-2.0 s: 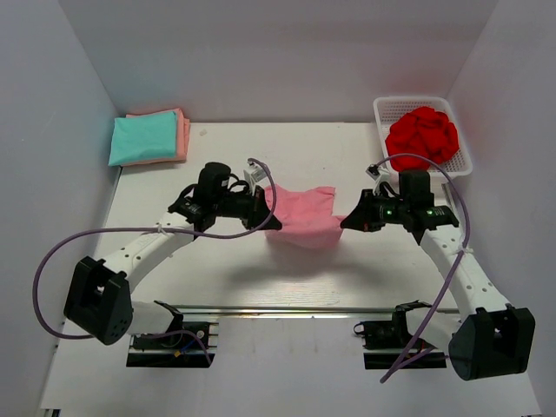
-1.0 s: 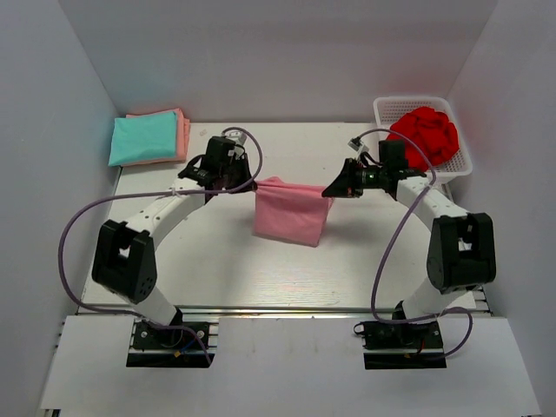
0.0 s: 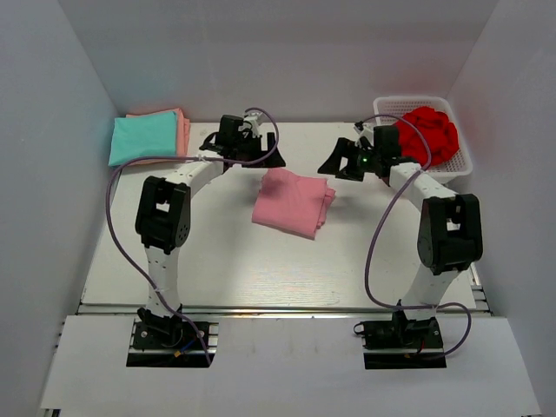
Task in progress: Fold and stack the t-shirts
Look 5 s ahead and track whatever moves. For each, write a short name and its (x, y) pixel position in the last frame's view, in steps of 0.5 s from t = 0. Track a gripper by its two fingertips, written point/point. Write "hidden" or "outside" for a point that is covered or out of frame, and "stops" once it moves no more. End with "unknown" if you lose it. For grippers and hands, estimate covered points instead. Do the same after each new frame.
pink t-shirt: (293, 203) (292, 204) (296, 203) (297, 203) (297, 203) (295, 200) (266, 184) (215, 144) (173, 117) (156, 127) (150, 133)
robot's left gripper: (266, 164)/(284, 164) (276, 175)/(291, 175) (274, 175)/(290, 176) (264, 182)/(283, 184) (266, 200)/(281, 203) (280, 198)/(280, 198) (249, 169)/(249, 169) (199, 126)/(199, 126) (154, 101)/(154, 101) (128, 121)/(128, 121) (104, 120)/(128, 120)
robot's right gripper: (318, 171)/(334, 176) (305, 184)/(318, 194) (311, 180)/(325, 188) (321, 189)/(338, 192) (331, 195)/(350, 197) (337, 198)/(359, 200) (342, 197)/(365, 199) (344, 198)/(367, 200) (341, 191)/(364, 194) (339, 186)/(361, 190) (338, 185)/(359, 190)

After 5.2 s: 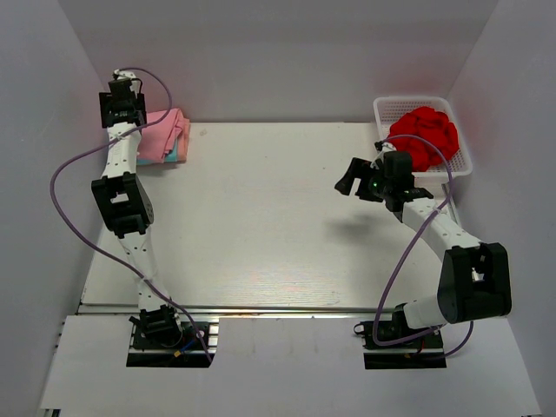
robot's left gripper: (108, 121)/(132, 121) (141, 135)/(166, 134) (156, 132)/(177, 136) (161, 135)/(178, 139) (168, 140)/(179, 144) (168, 139)/(177, 141) (172, 140)/(172, 140) (174, 132)/(174, 132) (166, 129)/(179, 129) (165, 128)/(180, 130) (167, 132)/(176, 133)
robot's right gripper: (336, 186)/(358, 190) (336, 185)/(358, 189) (336, 187)/(358, 191) (333, 192)/(354, 197) (333, 193)/(355, 197) (333, 195)/(354, 199) stops

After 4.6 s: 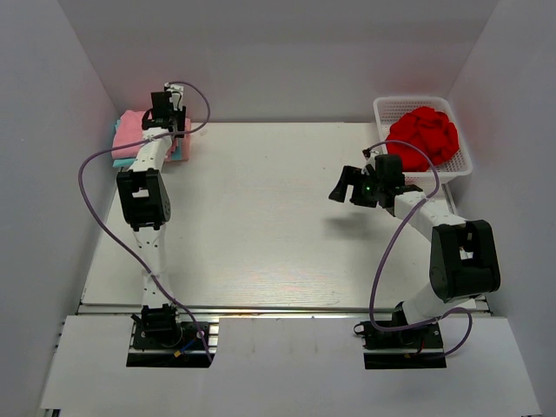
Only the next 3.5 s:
robot's left gripper: (166, 129)/(178, 131) (168, 132)/(176, 133) (173, 131)/(173, 131) (173, 124)/(173, 124) (176, 117)/(176, 117) (172, 131)/(192, 129) (174, 109)/(198, 106) (203, 188)/(228, 187)

